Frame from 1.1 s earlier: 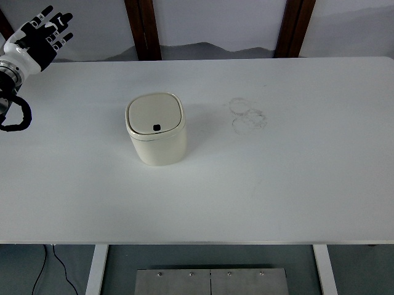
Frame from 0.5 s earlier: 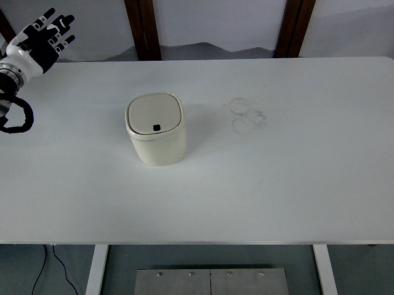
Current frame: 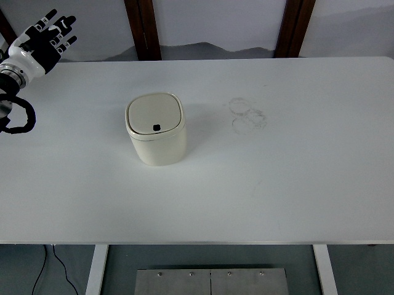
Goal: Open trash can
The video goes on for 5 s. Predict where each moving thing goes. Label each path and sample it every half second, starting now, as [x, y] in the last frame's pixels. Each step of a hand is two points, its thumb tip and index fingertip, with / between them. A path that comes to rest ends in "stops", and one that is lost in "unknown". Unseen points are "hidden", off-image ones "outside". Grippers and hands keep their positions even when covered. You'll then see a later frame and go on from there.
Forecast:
left robot hand: [74, 18]/[55, 11] [75, 18]/[55, 11] [81, 14]/[63, 8] [107, 21]/[91, 9] [143, 51]/[133, 23] [179, 90]/[178, 47] [174, 122]/[177, 82] [172, 133]/[175, 95] [173, 140]/[176, 102] [172, 143]/[175, 105] [172, 144]/[175, 107]

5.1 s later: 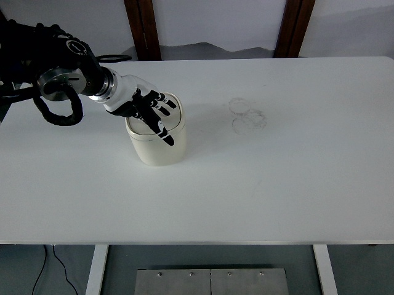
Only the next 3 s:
cream trash can lid: [155, 114] [151, 101] [148, 85] [147, 81] stops
left robot hand: [172, 144]/[175, 107] [179, 123]/[183, 83] [174, 92]/[176, 50] [164, 47]/[159, 10] outside outside [45, 0]/[26, 0]

